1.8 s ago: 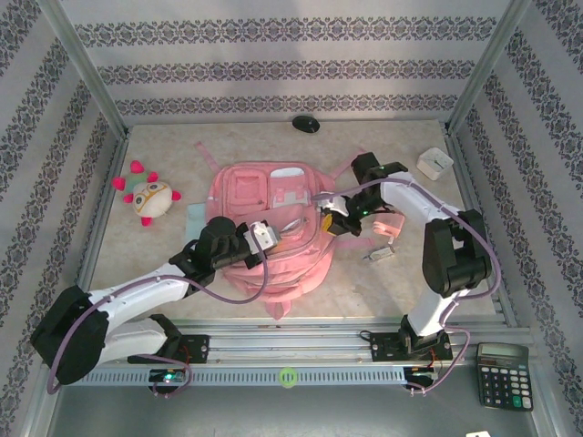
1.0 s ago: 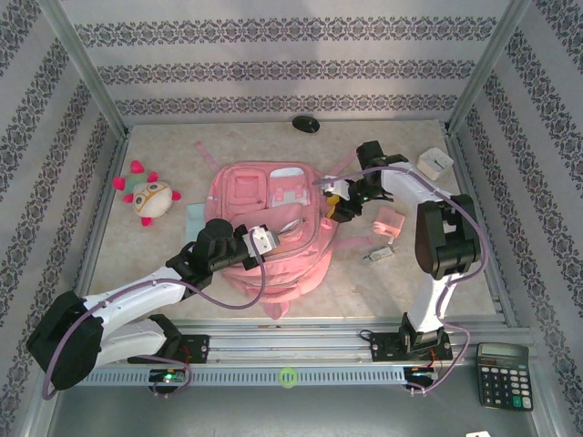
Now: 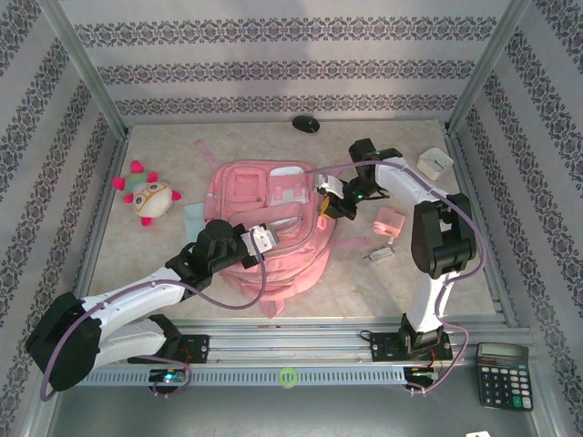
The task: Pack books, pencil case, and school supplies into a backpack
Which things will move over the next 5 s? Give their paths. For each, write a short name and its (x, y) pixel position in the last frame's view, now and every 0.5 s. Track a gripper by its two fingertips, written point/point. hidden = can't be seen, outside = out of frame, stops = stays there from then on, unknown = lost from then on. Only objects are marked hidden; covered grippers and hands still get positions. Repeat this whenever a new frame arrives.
robot's left gripper: (275, 233)/(275, 234) (276, 233)/(276, 233) (277, 224)/(277, 224) (289, 228)/(289, 229) (293, 229)/(294, 229) (294, 229)/(294, 229) (293, 227)/(294, 227) (291, 223)/(291, 224) (287, 230)/(287, 230) (289, 236)/(289, 237) (291, 238)/(291, 238)
robot's right gripper: (323, 215)/(323, 215) (322, 219)/(322, 219) (317, 238)/(317, 238) (304, 254)/(304, 254) (310, 252)/(310, 251) (307, 251)/(308, 251) (286, 259)/(287, 258) (292, 247)/(302, 248) (322, 219)/(335, 226) (305, 222)/(318, 233) (309, 215)/(319, 229)

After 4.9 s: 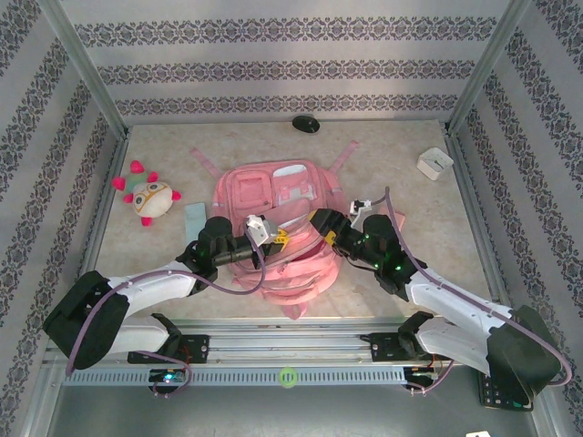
pink backpack: (279, 230) (281, 230) (283, 230) (282, 230) (282, 227) (284, 227) (288, 227) (295, 227) stops
robot's left gripper: (290, 238)/(290, 238) (285, 222)/(290, 230) (244, 229)/(258, 236) (264, 275)/(278, 278) (275, 268)/(286, 269) (283, 265)/(284, 265) (258, 257)/(258, 257) (256, 258)/(256, 258) (264, 260)/(264, 260) (271, 261)/(271, 261) (254, 244)/(254, 244)
robot's right gripper: (310, 215)/(321, 230) (312, 223)/(312, 223) (308, 225)/(308, 225) (306, 223)/(307, 224) (305, 222)/(305, 222) (305, 222)/(305, 222) (326, 216)/(327, 216) (328, 217)/(336, 224) (324, 226)/(341, 214) (287, 260)/(290, 238) (294, 245)/(294, 245)

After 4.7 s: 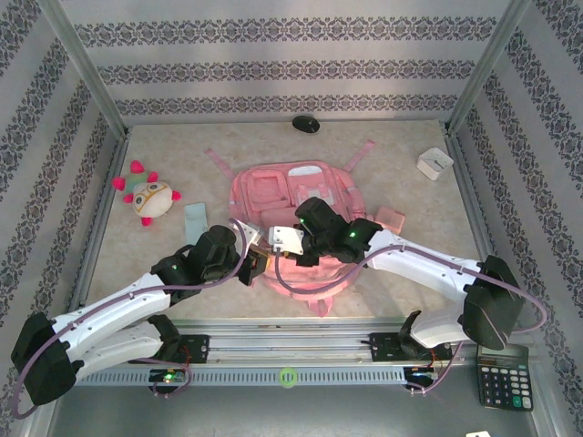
light blue pencil case: (197, 234) (197, 234) (197, 234) (197, 234) (197, 234) (197, 234) (206, 228) (231, 214) (247, 205) (248, 206) (253, 208)
robot's left gripper: (270, 259)/(270, 259) (248, 234)/(248, 234) (248, 221)/(250, 222) (213, 205)/(236, 207) (180, 228)/(211, 222) (187, 247)/(214, 242) (192, 237)/(210, 233) (211, 203)/(228, 213) (232, 211)/(242, 232) stops
robot's right gripper: (287, 250)/(287, 245) (295, 245)/(295, 245) (298, 244)/(298, 244) (286, 243)/(286, 243) (265, 251)/(264, 226) (264, 259)/(266, 236) (263, 246)/(271, 227) (285, 208)/(300, 202) (280, 212)/(293, 206) (271, 200)/(283, 199) (268, 200)/(273, 201)

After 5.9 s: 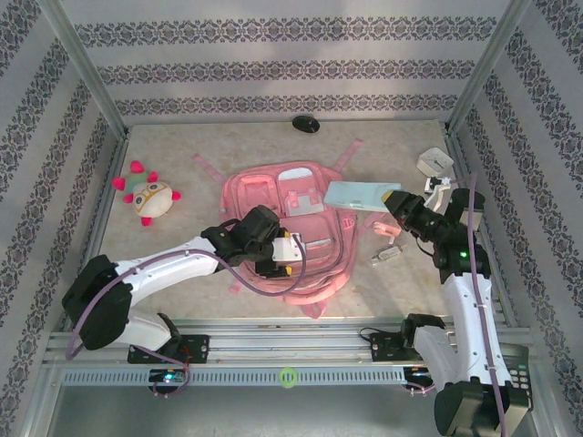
pink backpack: (289, 231) (289, 231) (291, 223) (292, 221) (293, 218) stops
light blue pencil case: (363, 196) (362, 198) (404, 197) (364, 214) (324, 231) (300, 212) hidden hidden (270, 218) (269, 215) (268, 210)
robot's left gripper: (291, 243)/(292, 268) (297, 245)/(297, 261) (298, 220)/(298, 220) (295, 196)/(295, 196) (299, 191)/(299, 191) (300, 192)/(300, 192) (300, 190)/(300, 190) (296, 186)/(296, 186) (293, 184)/(293, 184) stops
robot's right gripper: (384, 197)/(387, 201) (383, 198)/(386, 202) (418, 209)/(421, 214) (389, 228)/(391, 233) (337, 241)/(340, 246) (312, 212)/(315, 216) (289, 207)/(291, 212) (280, 225)/(286, 236) (284, 241)/(289, 246) (284, 244)/(287, 247) (269, 213)/(270, 213)

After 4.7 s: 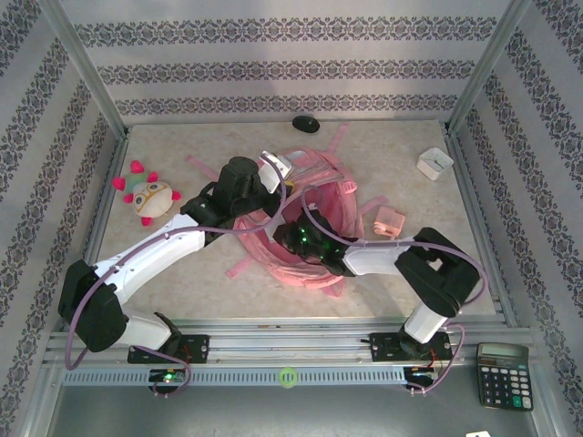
light blue pencil case: (269, 214) (268, 210) (268, 210) (268, 210) hidden hidden hidden hidden hidden hidden (262, 197)
pink crank pencil sharpener: (389, 223) (389, 223) (389, 223) (389, 223) (389, 223) (389, 223) (389, 223) (389, 223) (389, 221) (378, 218) (325, 222)
robot's left gripper: (293, 183)/(293, 183) (291, 181)/(291, 181) (289, 182)/(289, 182) (290, 183)/(290, 183) (285, 181)/(285, 181) (281, 188)/(281, 188) (281, 188)/(281, 188) (281, 188)/(281, 188) (282, 188)/(282, 188) (282, 188)/(282, 188) (283, 180)/(283, 180)
robot's right gripper: (275, 233)/(277, 234) (270, 211)/(272, 213) (279, 230)/(288, 236) (273, 231)/(277, 234) (265, 210)/(269, 213) (291, 232)/(304, 239) (382, 211)/(411, 223) (376, 219)/(406, 228) (376, 218)/(400, 224) (373, 206)/(396, 210) (314, 217)/(334, 222)

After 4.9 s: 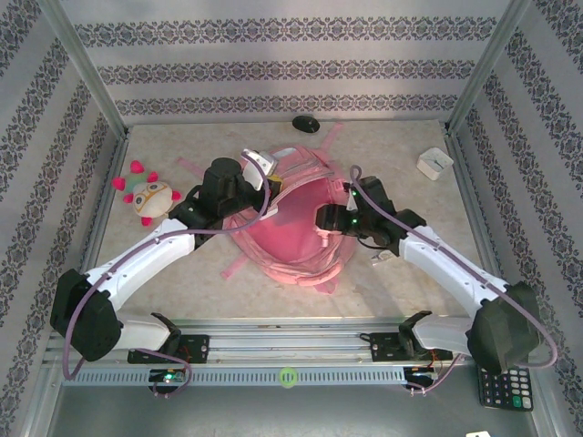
pink crank pencil sharpener: (328, 222) (315, 221) (302, 221) (299, 221) (296, 216) (289, 200) hidden hidden hidden hidden hidden
robot's left gripper: (282, 179)/(282, 179) (283, 180)/(283, 180) (283, 180)/(283, 180) (283, 180)/(283, 180) (284, 181)/(284, 181) (285, 182)/(285, 182) (278, 196)/(289, 208) (250, 194)/(269, 202) (227, 220)/(244, 216) (239, 227)/(249, 223) (238, 225)/(248, 221)
robot's right gripper: (321, 218)/(341, 221) (307, 203)/(326, 213) (305, 201)/(327, 214) (296, 235)/(309, 241) (298, 216)/(307, 221) (302, 187)/(311, 193) (338, 198)/(354, 206) (313, 222)/(333, 219) (314, 238)/(332, 240) (328, 239)/(346, 243) (327, 244)/(344, 248)

